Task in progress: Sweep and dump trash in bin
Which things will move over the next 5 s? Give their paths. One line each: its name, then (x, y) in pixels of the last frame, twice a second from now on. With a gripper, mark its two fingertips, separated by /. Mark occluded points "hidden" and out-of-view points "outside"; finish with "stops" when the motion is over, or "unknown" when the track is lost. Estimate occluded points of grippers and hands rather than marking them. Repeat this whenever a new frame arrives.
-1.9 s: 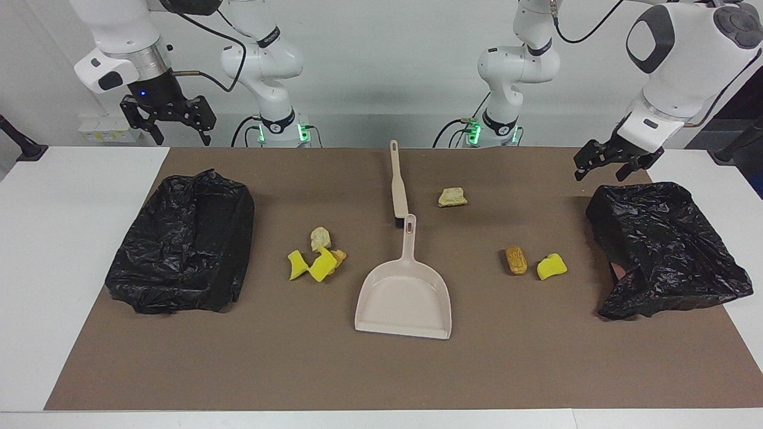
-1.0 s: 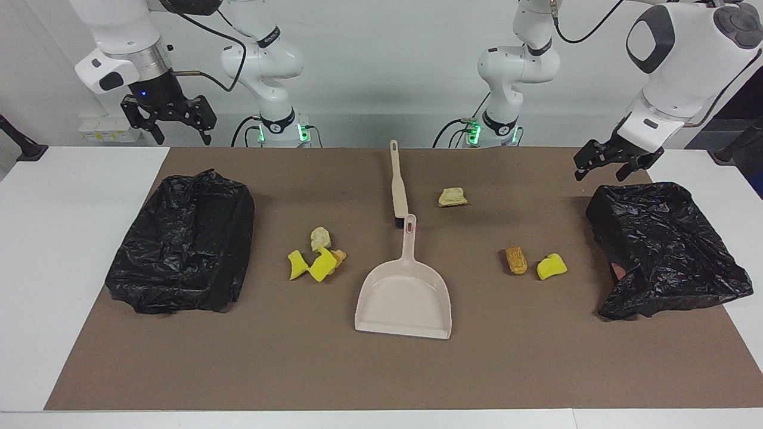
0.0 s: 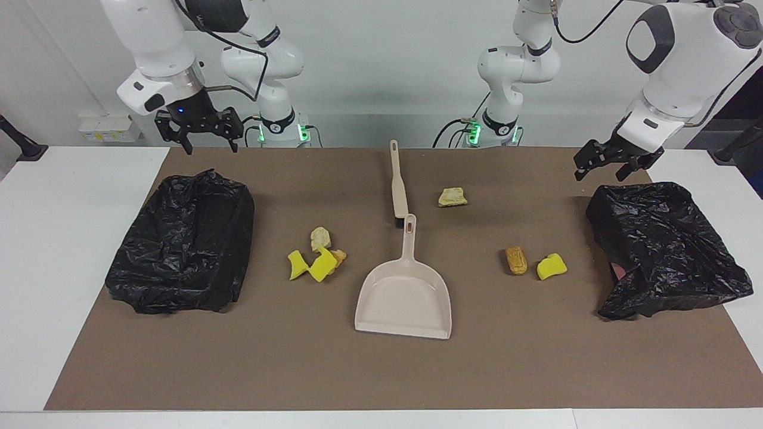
beige dustpan: (404, 292) (404, 292) (404, 292) (404, 292) (404, 292) (404, 292) (404, 292) (404, 292) (402, 286) (386, 262) (368, 249)
robot's left gripper: (580, 177)/(618, 177) (580, 177)/(618, 177) (580, 177)/(618, 177) (580, 177)/(618, 177) (580, 177)/(618, 177) (580, 177)/(618, 177) (580, 177)/(618, 177) (596, 155)/(639, 157) (575, 143)/(615, 146) (470, 161)/(503, 174) (405, 161)/(434, 170)
robot's right gripper: (191, 151)/(233, 149) (253, 180)/(292, 179) (330, 202)/(365, 204) (373, 211)/(407, 214) (385, 227)/(418, 228) (388, 228)/(420, 230) (389, 234)/(422, 234) (390, 238)/(419, 238) (391, 240)/(402, 239) (339, 209)/(350, 203) (302, 223)/(308, 214)

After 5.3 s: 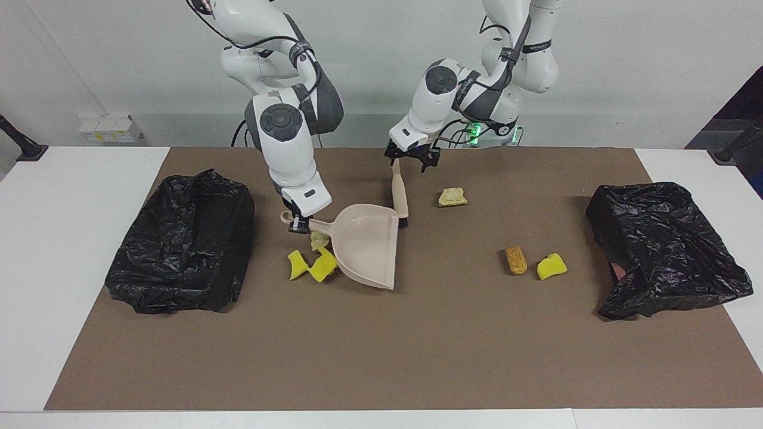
beige dustpan: (359, 242) (360, 240) (359, 241) (368, 243) (389, 245) (403, 244) (403, 243) (402, 242) (398, 240) (389, 234) (386, 223)
beige hand brush: (398, 188) (399, 188) (406, 191) (440, 204) (503, 227) (569, 246) (560, 247) (489, 233) (443, 217) (451, 200) (459, 181)
yellow sponge chunk: (551, 266) (551, 266) (551, 266) (551, 266) (551, 266) (551, 266) (543, 265) (476, 246) (421, 230) (397, 224) (383, 214)
orange-brown bread piece: (515, 260) (515, 260) (515, 260) (515, 260) (515, 260) (515, 260) (515, 260) (457, 256) (411, 252) (398, 246) (390, 235)
robot's left gripper: (392, 164)/(421, 171) (385, 165)/(407, 168) (394, 168)/(401, 168) (425, 178)/(433, 178) (483, 204)/(492, 203) (550, 222)/(559, 221) (545, 223)/(553, 223) (478, 214)/(486, 215) (422, 194)/(430, 195) (422, 179)/(430, 177) (433, 166)/(438, 161)
robot's right gripper: (306, 232)/(309, 222) (307, 234)/(309, 224) (307, 235)/(309, 224) (309, 235)/(311, 224) (346, 233)/(349, 224) (355, 232)/(358, 223) (354, 232)/(357, 222) (353, 233)/(355, 224) (353, 233)/(355, 224) (348, 235)/(350, 226) (333, 220)/(333, 210)

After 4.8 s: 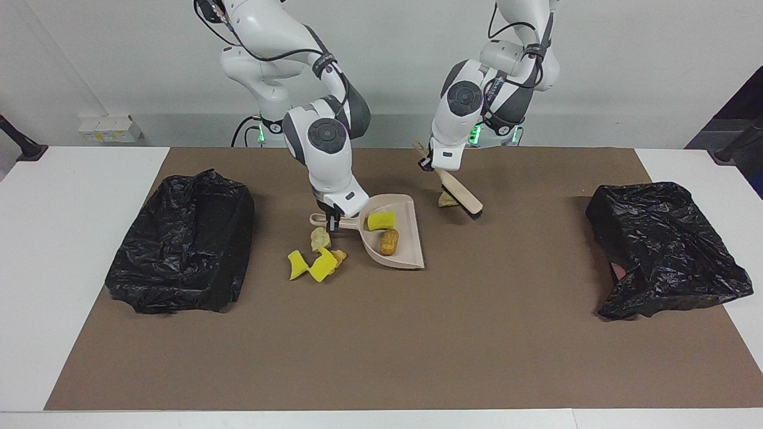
beige dustpan: (384, 230) (389, 216) (392, 218) (392, 218) (392, 218) (376, 220) (316, 218) (230, 210) (178, 192) (160, 187) (155, 187)
beige hand brush: (457, 188) (459, 174) (447, 184) (436, 194) (437, 205) (445, 209) (432, 199) (407, 180) stops
yellow sponge chunk: (381, 220) (385, 207) (389, 209) (388, 209) (386, 209) (371, 210) (313, 203) (230, 193) (182, 180) (177, 185) (191, 192)
orange-brown bread piece: (389, 242) (393, 227) (396, 229) (394, 230) (388, 231) (368, 232) (299, 230) (209, 222) (167, 206) (194, 216) (207, 217)
pale ridged pastry piece: (452, 197) (449, 198) (438, 205) (416, 214) (407, 219) (389, 223) (327, 221) (240, 215) (198, 202) (221, 211) (229, 210)
robot's left gripper: (430, 169)/(437, 164) (437, 158)/(442, 153) (428, 168)/(434, 165) (397, 171)/(405, 171) (417, 183)/(425, 182) (433, 187)/(441, 187) (421, 175)/(429, 175) (394, 161)/(402, 160) (396, 165)/(408, 164) (404, 185)/(431, 180) (445, 211)/(475, 208)
robot's right gripper: (334, 229)/(334, 219) (343, 213)/(343, 204) (346, 216)/(346, 207) (346, 216)/(346, 207) (346, 216)/(346, 207) (334, 214)/(335, 205) (252, 200)/(258, 190) (165, 189)/(172, 180) (107, 175)/(112, 164) (95, 175)/(97, 163) (95, 170)/(96, 158)

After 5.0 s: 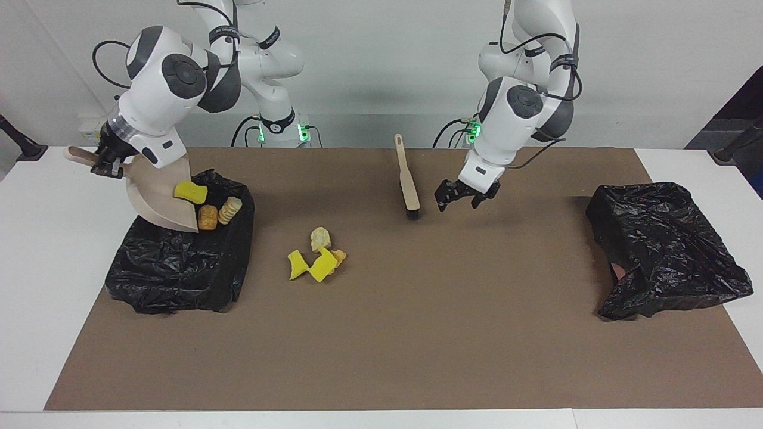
beige dustpan: (155, 187) (161, 178) (200, 171) (289, 204) (361, 254) (420, 282) (427, 292) stops
robot's left gripper: (443, 210)/(473, 207) (510, 208)/(544, 210) (562, 173)/(602, 173) (575, 167)/(615, 166) stops
robot's right gripper: (95, 171)/(96, 158) (108, 147)/(111, 135) (142, 121)/(152, 113) (253, 143)/(266, 140) (364, 197)/(376, 197) (416, 228)/(428, 228) (417, 239)/(429, 239) (414, 242)/(432, 240) (399, 209)/(434, 206) (394, 157)/(425, 153) (384, 162)/(411, 157)

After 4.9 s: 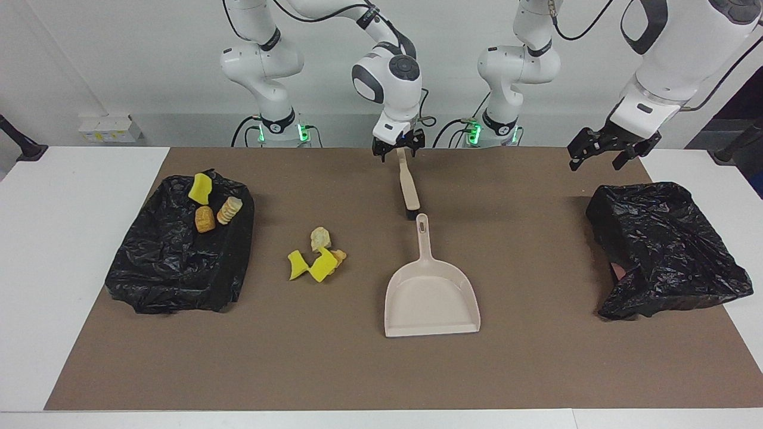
beige dustpan: (430, 293) (430, 293) (430, 293) (430, 293) (430, 293) (434, 291) (449, 285) (452, 285) (448, 276) (436, 259) (420, 242)
beige hand brush: (407, 181) (407, 181) (408, 181) (393, 178) (338, 192) (280, 240) (281, 264) (310, 258) (322, 254) (328, 251) (354, 244)
small yellow sponge wedge: (297, 265) (297, 265) (297, 265) (297, 265) (297, 265) (297, 265) (298, 264) (322, 254) (336, 250) (342, 250) (367, 243)
yellow sponge block: (323, 265) (323, 265) (323, 265) (323, 265) (323, 265) (323, 265) (323, 265) (337, 261) (352, 258) (358, 257) (383, 253)
pale cream bread lump: (320, 238) (320, 238) (320, 238) (320, 238) (320, 238) (320, 238) (320, 238) (327, 234) (330, 234) (333, 233) (348, 228)
golden croissant piece: (335, 259) (335, 259) (335, 259) (335, 259) (335, 259) (335, 259) (335, 259) (351, 255) (364, 252) (368, 248) (387, 238)
robot's left gripper: (575, 167)/(615, 166) (548, 169)/(589, 170) (482, 195)/(520, 194) (427, 238)/(460, 236) (407, 247)/(439, 244) (419, 245)/(430, 244) (442, 230)/(453, 231) (470, 234)/(481, 239) (492, 238)/(499, 247) (478, 232)/(484, 242) (462, 218)/(466, 227)
robot's right gripper: (384, 161)/(411, 156) (387, 162)/(413, 157) (396, 163)/(403, 161) (380, 154)/(387, 153) (338, 160)/(346, 160) (270, 206)/(279, 207) (273, 236)/(282, 237) (312, 224)/(321, 225) (322, 222)/(330, 222) (326, 224)/(335, 224) (356, 216)/(365, 216)

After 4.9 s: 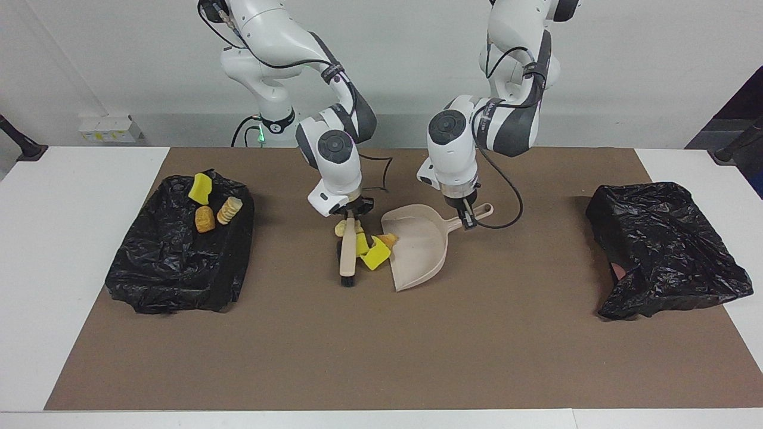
beige dustpan: (421, 242) (418, 241) (411, 235) (409, 232) (405, 229) (405, 226) (417, 233) (428, 236) (450, 234) (456, 230) (483, 226)
beige hand brush: (348, 244) (379, 243) (348, 222) (344, 215) (351, 210) (378, 207) (360, 195) (351, 193) (351, 192) (373, 184) (392, 186)
small yellow sponge wedge: (360, 243) (398, 242) (391, 238) (388, 234) (390, 228) (407, 223) (409, 231) (420, 234) (442, 233) (448, 229) (475, 224)
yellow sponge block: (376, 253) (416, 255) (413, 252) (408, 249) (406, 244) (411, 240) (418, 253) (430, 256) (453, 257) (459, 255) (488, 251)
pale cream bread lump: (347, 228) (350, 228) (351, 228) (355, 228) (368, 227) (392, 225) (384, 226) (390, 226) (414, 227) (420, 222) (448, 219)
golden croissant piece: (384, 241) (403, 228) (398, 222) (396, 219) (397, 215) (405, 210) (414, 215) (424, 217) (446, 215) (449, 211) (473, 205)
robot's left gripper: (464, 219)/(468, 228) (460, 219)/(463, 228) (454, 216)/(457, 225) (451, 222)/(453, 231) (452, 216)/(453, 224) (447, 216)/(449, 225) (464, 225)/(466, 234) (472, 228)/(475, 237) (501, 231)/(505, 241) (501, 229)/(504, 239) (530, 222)/(535, 232)
robot's right gripper: (348, 217)/(356, 217) (379, 215)/(387, 214) (348, 190)/(357, 191) (326, 174)/(334, 175) (353, 185)/(360, 184) (377, 179)/(385, 178) (356, 168)/(364, 168) (344, 165)/(353, 166) (344, 166)/(353, 166) (373, 154)/(381, 154) (392, 162)/(400, 162)

